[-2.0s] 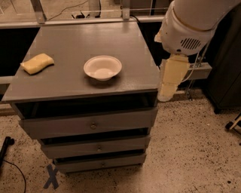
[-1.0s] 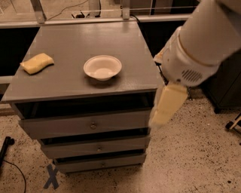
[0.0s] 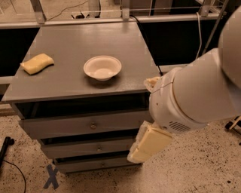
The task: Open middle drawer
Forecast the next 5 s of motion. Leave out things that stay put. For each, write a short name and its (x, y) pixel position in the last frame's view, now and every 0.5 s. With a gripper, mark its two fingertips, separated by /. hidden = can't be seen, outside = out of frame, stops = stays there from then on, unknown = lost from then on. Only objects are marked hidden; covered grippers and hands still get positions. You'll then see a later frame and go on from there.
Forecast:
robot gripper: (144, 82)/(130, 161) (147, 88)/(135, 158) (148, 96)/(138, 157) (149, 102)/(139, 156) (147, 109)/(139, 160) (145, 119)/(139, 167) (142, 128)/(136, 174) (140, 131)/(133, 177) (137, 133)/(132, 177) (135, 134)/(131, 177) (135, 136)/(132, 178)

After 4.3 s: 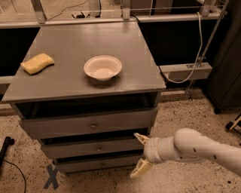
robot gripper: (134, 134)/(131, 177) (135, 136)/(132, 177) (135, 138)/(133, 178) (135, 139)/(133, 178) (135, 137)/(133, 176) (135, 133)/(133, 171) (134, 131)/(133, 168) (134, 129)/(133, 164) (134, 129)/(132, 161) (131, 131)/(130, 155) (129, 132)/(128, 147)

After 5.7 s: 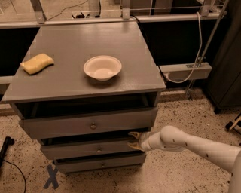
grey wooden drawer: (95, 144) (95, 145) (95, 146) (95, 149) (95, 149) (95, 151) stops
robot gripper: (128, 133)/(127, 144) (129, 134)/(127, 144) (129, 137)/(128, 147) (130, 144)/(129, 151) (130, 145)/(129, 152) (131, 149)/(131, 156) (132, 151)/(131, 158) (136, 145)/(133, 170) (140, 141)/(137, 178) (143, 142)/(140, 176) (142, 147)/(139, 161)

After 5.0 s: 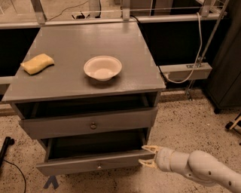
robot gripper: (142, 147)/(139, 161) (141, 146)/(140, 151) (137, 143)/(137, 146) (134, 141)/(134, 144) (130, 142)/(130, 144) (129, 143)/(128, 145) (128, 144)/(127, 147) (127, 145)/(127, 148) (128, 147)/(127, 149) (129, 150)/(128, 153) (129, 153)/(129, 156)

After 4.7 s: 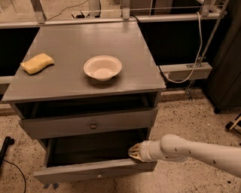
grey wooden drawer: (95, 156) (95, 157) (95, 158) (95, 158) (95, 158) (95, 158) (95, 159) (95, 160) (95, 161) (95, 162) (96, 163)
robot gripper: (129, 151)/(129, 154) (129, 153)/(129, 156) (129, 155)/(129, 158) (125, 151)/(125, 154) (122, 149)/(122, 152) (121, 152)/(121, 155) (121, 156)/(122, 159) (122, 159)/(123, 162) (124, 161)/(124, 164) (126, 164)/(126, 167) (128, 166)/(128, 170)

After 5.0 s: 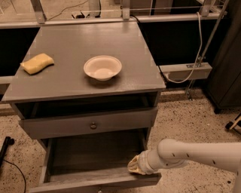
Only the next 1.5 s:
robot gripper: (128, 166)/(128, 170) (129, 167)/(130, 170) (131, 164)/(131, 167) (133, 160)/(133, 163)

